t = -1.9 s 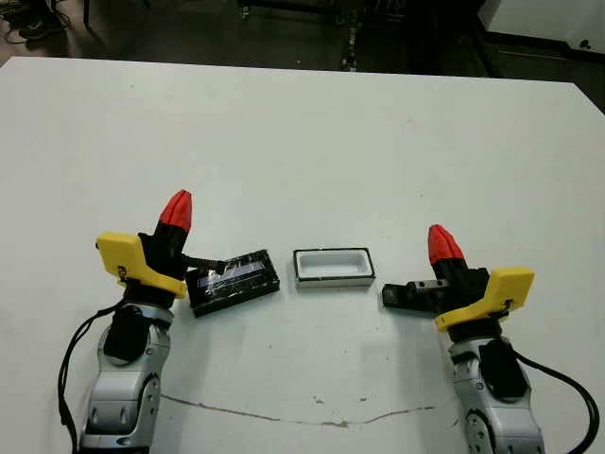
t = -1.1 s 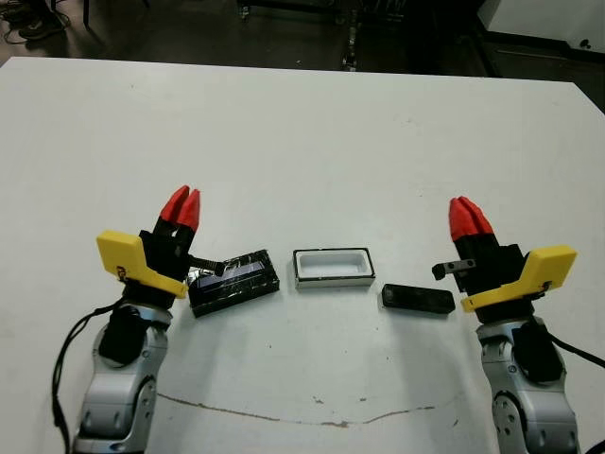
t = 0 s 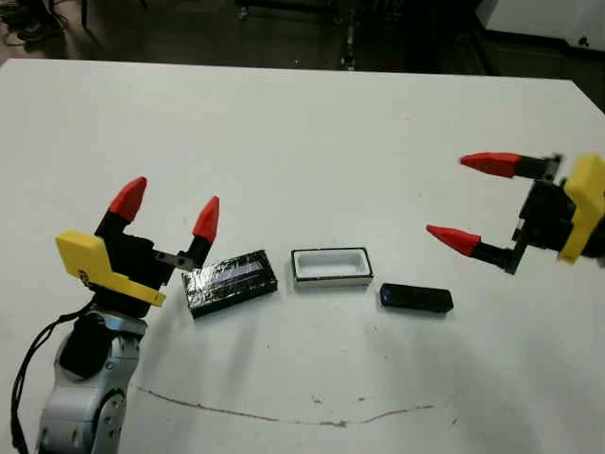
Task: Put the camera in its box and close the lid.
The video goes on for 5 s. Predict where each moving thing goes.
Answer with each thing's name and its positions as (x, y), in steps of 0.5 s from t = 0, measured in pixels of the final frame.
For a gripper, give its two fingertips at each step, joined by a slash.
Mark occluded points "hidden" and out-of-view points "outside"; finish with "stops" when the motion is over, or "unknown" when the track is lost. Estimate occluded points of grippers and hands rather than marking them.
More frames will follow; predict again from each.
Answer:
left gripper: (145, 178)/(216, 197) (147, 181)/(220, 199) (148, 181)/(221, 200) (150, 181)/(223, 200) (152, 182)/(225, 202) (154, 182)/(226, 203) stops
right gripper: (426, 227)/(460, 161) (423, 255)/(414, 182) (412, 288)/(392, 225) (409, 302)/(391, 240) (408, 311)/(390, 251) (407, 316)/(391, 259) (405, 320)/(390, 263) (404, 324)/(390, 264) (405, 328)/(392, 267) (403, 326)/(394, 275) (397, 312)/(393, 282)

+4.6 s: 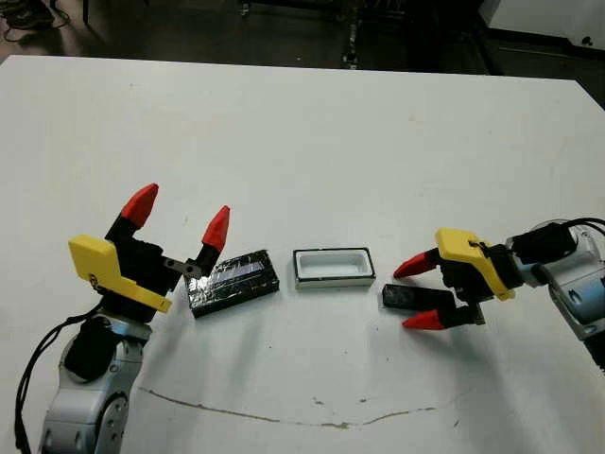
small black camera: (419, 299) (417, 299) (420, 284) (417, 257) (392, 230) (346, 245) (337, 252) (337, 254) (336, 257) stops
right gripper: (403, 324)/(394, 276) (395, 309)/(393, 284) (396, 290)/(396, 268) (392, 262)/(394, 240) (368, 237)/(371, 213) (323, 250)/(325, 228) (315, 257)/(318, 235) (316, 261)/(318, 238) (316, 265)/(316, 243) (316, 269)/(316, 246) (318, 271)/(317, 247)

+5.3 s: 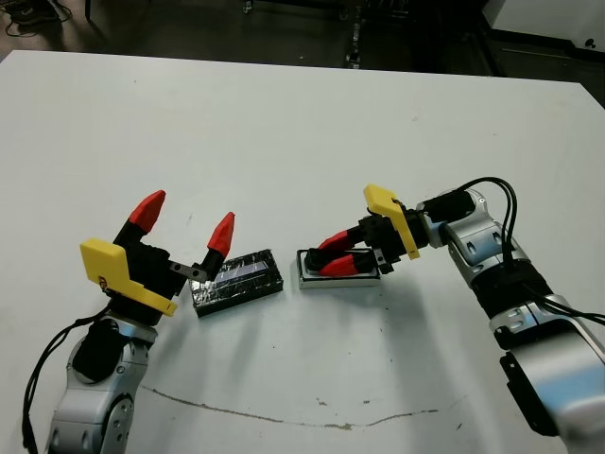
left gripper: (164, 191)/(233, 213) (165, 191)/(233, 213) (165, 192)/(233, 213) (163, 191)/(231, 214) (164, 177)/(227, 217) (185, 171)/(228, 224) (210, 189)/(237, 243) (223, 210)/(245, 266) (226, 223)/(243, 280) (224, 229)/(240, 287) (225, 231)/(240, 288)
right gripper: (320, 272)/(319, 249) (342, 283)/(331, 247) (352, 291)/(338, 236) (370, 251)/(370, 199) (411, 246)/(433, 224) (438, 242)/(453, 237) (445, 241)/(451, 239) (443, 243)/(449, 241) (440, 244)/(446, 242) (440, 247)/(445, 244) (439, 249)/(444, 246)

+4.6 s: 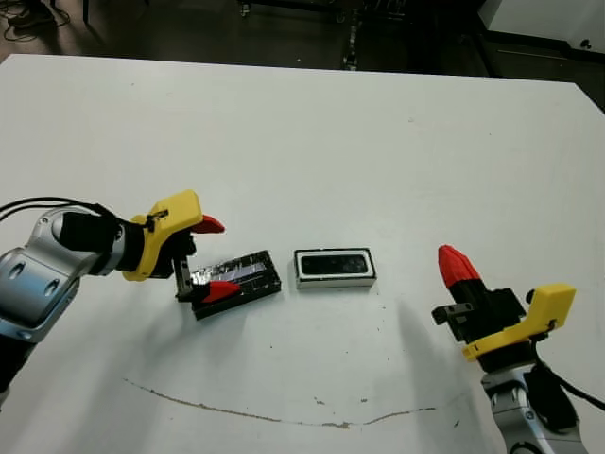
black box lid: (233, 285) (233, 285) (233, 277) (232, 275) (232, 273) (232, 273) (232, 273) (232, 273) (232, 273) (231, 271) (230, 268)
left gripper: (224, 230)/(239, 288) (225, 231)/(240, 288) (221, 223)/(239, 279) (225, 205)/(246, 264) (233, 202)/(252, 263) (241, 213)/(254, 276) (242, 220)/(252, 283) (238, 226)/(247, 288) (234, 232)/(242, 292) (231, 236)/(239, 291) (227, 240)/(237, 288)
right gripper: (440, 248)/(445, 245) (439, 249)/(444, 246) (436, 252)/(441, 249) (432, 254)/(438, 251) (430, 255)/(436, 253) (429, 255)/(435, 253) stops

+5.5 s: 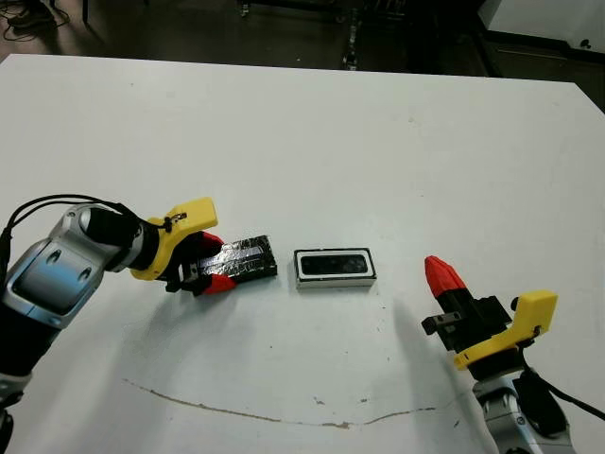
black box lid: (230, 265) (245, 219) (282, 226) (297, 239) (305, 248) (312, 257) (315, 258) (315, 259) (316, 259) (319, 260) (324, 260)
left gripper: (224, 244)/(235, 286) (231, 201)/(251, 238) (269, 209)/(288, 246) (284, 222)/(303, 258) (292, 231)/(312, 268) (300, 239)/(320, 275) (303, 238)/(321, 276) (306, 239)/(321, 278) (308, 240)/(322, 279) (310, 241)/(326, 280) (314, 241)/(331, 281)

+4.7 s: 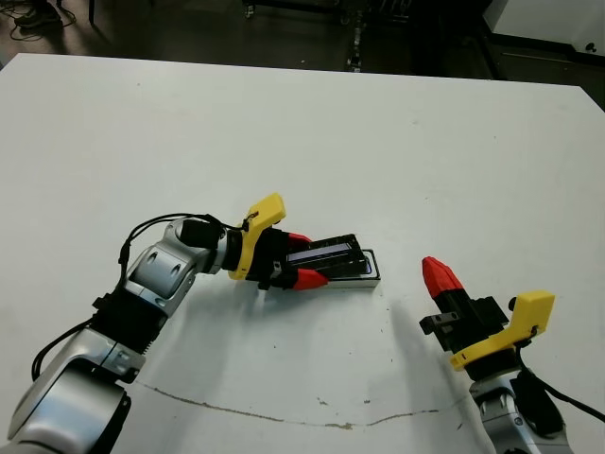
black box lid: (321, 261) (325, 260) (331, 261) (337, 263) (341, 264) (345, 266) (347, 267) (342, 266) (337, 265) stops
left gripper: (312, 241)/(328, 281) (316, 241)/(334, 281) (323, 242)/(341, 283) (331, 244)/(348, 286) (337, 245)/(353, 288) (343, 245)/(356, 291) (344, 246)/(356, 293) (331, 245)/(341, 296) (317, 244)/(327, 299) (299, 243)/(308, 301) (268, 241)/(282, 297)
right gripper: (423, 259)/(428, 256) (423, 259)/(428, 257) (430, 254)/(436, 252) (438, 250)/(444, 247) (441, 247)/(447, 244) (443, 245)/(449, 242) (445, 243)/(451, 240) (444, 244)/(449, 241) (442, 245)/(448, 242) stops

